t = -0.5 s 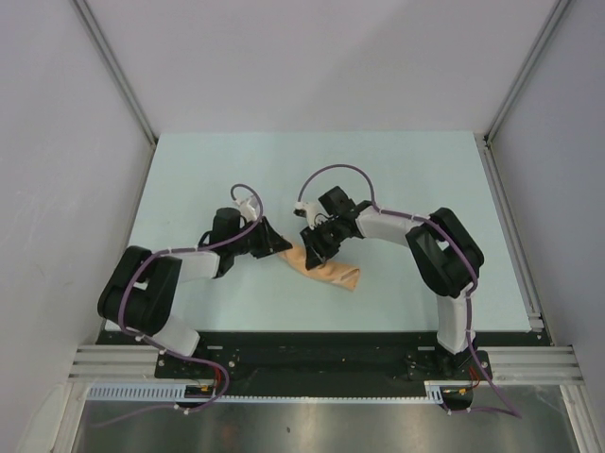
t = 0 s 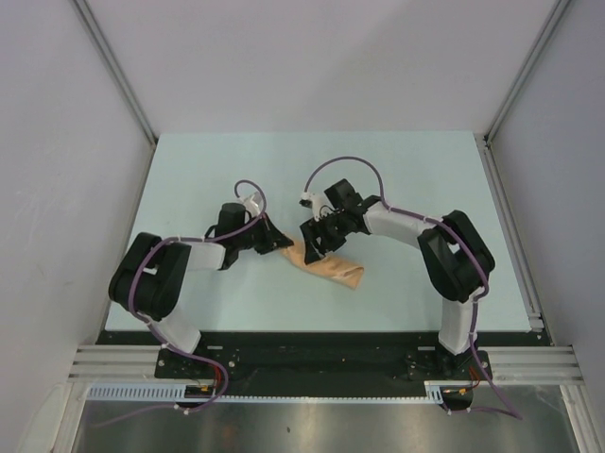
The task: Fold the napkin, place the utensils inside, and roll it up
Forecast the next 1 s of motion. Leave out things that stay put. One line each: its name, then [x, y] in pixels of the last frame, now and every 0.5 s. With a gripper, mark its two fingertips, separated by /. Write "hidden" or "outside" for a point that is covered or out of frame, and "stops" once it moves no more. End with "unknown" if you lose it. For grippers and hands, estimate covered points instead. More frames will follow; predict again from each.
robot's left gripper: [293, 242]/[293, 242] [294, 238]/[296, 237] [277, 236]/[293, 228]
robot's right gripper: [306, 262]/[319, 252] [316, 252]/[333, 242] [337, 239]/[357, 232]

